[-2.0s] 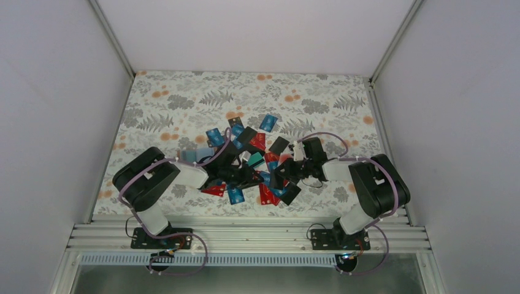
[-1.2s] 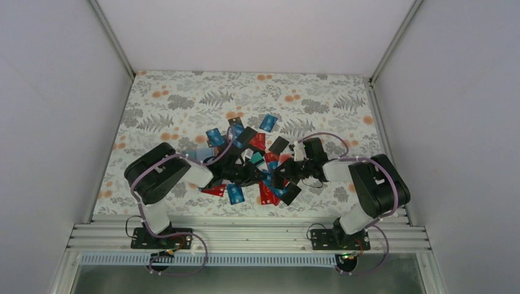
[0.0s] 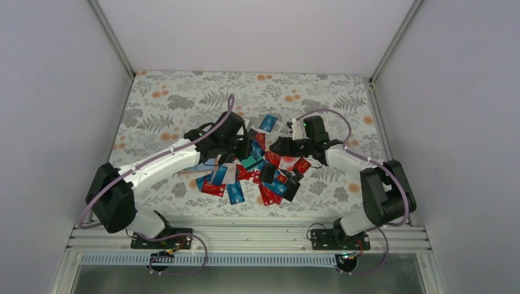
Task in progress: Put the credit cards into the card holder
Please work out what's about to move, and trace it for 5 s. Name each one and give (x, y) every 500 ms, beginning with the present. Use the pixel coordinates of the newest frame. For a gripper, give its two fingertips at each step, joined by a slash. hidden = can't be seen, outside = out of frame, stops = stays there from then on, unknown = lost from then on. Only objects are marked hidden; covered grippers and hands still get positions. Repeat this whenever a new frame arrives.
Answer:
blue credit card: (256, 149) (240, 136) (244, 141) (248, 146) (246, 137) (241, 124) (240, 122) (232, 122) (197, 135) (181, 145) (183, 150)
robot's left gripper: (251, 148)/(251, 148) (234, 135)/(234, 135) (242, 148)/(243, 148) (245, 151)/(245, 151) (239, 138)/(249, 147) (234, 128)/(240, 135) (235, 125)/(237, 128) (234, 124)/(234, 125) (190, 134)/(191, 133) (174, 145)/(174, 145) (179, 148)/(179, 148)
robot's right gripper: (270, 147)/(278, 148) (263, 131)/(271, 124) (261, 147)/(259, 139) (253, 154)/(252, 154) (248, 143)/(248, 142) (243, 128)/(243, 127) (242, 127)/(242, 127) (240, 128)/(241, 125) (232, 145)/(236, 144) (208, 171)/(212, 170) (207, 173)/(211, 172)

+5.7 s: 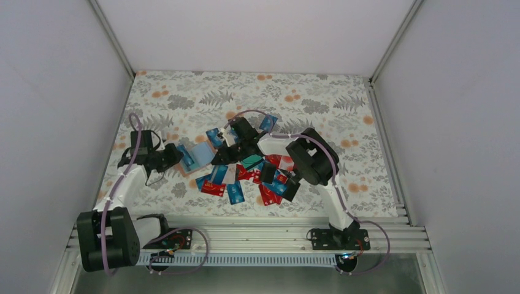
blue credit card: (185, 156) (186, 157) (187, 157) (189, 158) (191, 158) (193, 159) (194, 160) (195, 160) (196, 158) (198, 157) (201, 156)
robot's left gripper: (182, 154)/(182, 154) (184, 155)/(184, 155) (185, 155)/(185, 155) (186, 156)/(186, 156) (188, 156)/(188, 156) (189, 158)/(190, 158) (192, 160)/(192, 160) (194, 159)/(194, 159) (195, 157)/(195, 157) (197, 156)/(197, 155) (200, 154)/(201, 154)
robot's right gripper: (212, 163)/(216, 162) (214, 150)/(218, 150) (211, 141)/(214, 141) (212, 146)/(215, 146) (213, 147)/(216, 148) stops

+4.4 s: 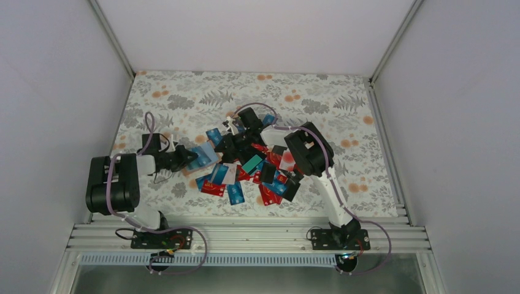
robot's left gripper: (197, 156)/(197, 156) (200, 155)/(200, 154) (203, 153)/(204, 153) (205, 153)/(209, 151) (204, 153)/(215, 148) (198, 154)/(218, 148) (195, 151)/(210, 147) (200, 156)/(201, 155) stops

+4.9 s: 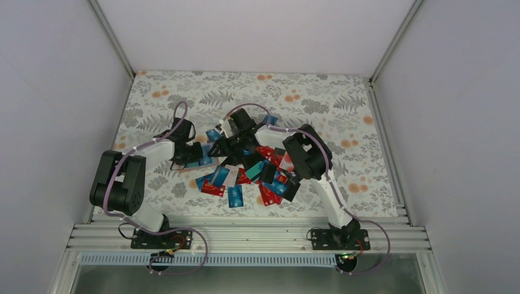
robot's left gripper: (198, 158)/(199, 158) (198, 158)/(199, 157) (198, 158)/(199, 158) (199, 158)/(199, 157) (198, 158)/(199, 158) (194, 162)/(198, 160) (190, 158)/(196, 156) (187, 154)/(194, 152) (173, 143)/(195, 138) (171, 139)/(195, 134) (227, 142)/(243, 145)
robot's right gripper: (209, 156)/(213, 156) (208, 155)/(213, 156) (208, 156)/(213, 156) (207, 156)/(211, 156) (206, 157)/(210, 157) (202, 158)/(207, 157) (203, 156)/(208, 155) (201, 158)/(206, 157) (184, 159)/(190, 160) (176, 153)/(183, 152) (228, 159)/(236, 159)

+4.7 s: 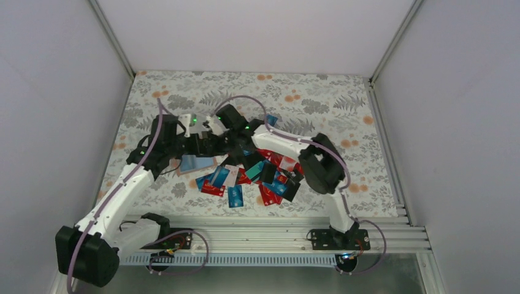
robot's left gripper: (195, 138)/(215, 137) (240, 157)/(256, 161) (250, 179)/(267, 182) (255, 180)/(270, 181) (255, 181)/(270, 182) (249, 182)/(266, 182) (249, 182)/(266, 183) (250, 182)/(266, 183) (253, 183)/(269, 183) (256, 185)/(270, 183) (257, 188)/(266, 184)
robot's right gripper: (197, 154)/(205, 153) (261, 156)/(268, 157) (271, 159)/(275, 160) (270, 162)/(274, 163) (270, 163)/(274, 163) (273, 160)/(277, 161) (273, 168)/(276, 169) stops

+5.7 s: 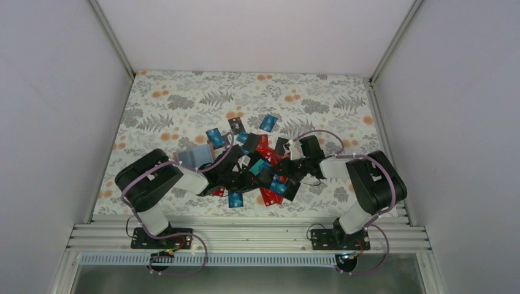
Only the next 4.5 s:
black credit card: (265, 178) (265, 178) (257, 153) (249, 133) (249, 126) (250, 123) (250, 120) (248, 121) (245, 129) (244, 133)
robot's left gripper: (258, 186)/(263, 185) (261, 185)/(261, 185) (258, 165)/(259, 165) (244, 143)/(244, 143) (244, 136)/(244, 136) (243, 134)/(243, 134) (243, 133)/(243, 133) (239, 133)/(244, 134) (228, 128)/(234, 130) (233, 130)/(236, 132)
robot's right gripper: (272, 170)/(275, 171) (272, 170)/(275, 171) (269, 148)/(278, 149) (264, 134)/(269, 134) (261, 127)/(262, 126) (259, 124)/(259, 123) (254, 125)/(254, 125) (252, 123)/(252, 123) (251, 133)/(251, 133) (248, 136)/(248, 135)

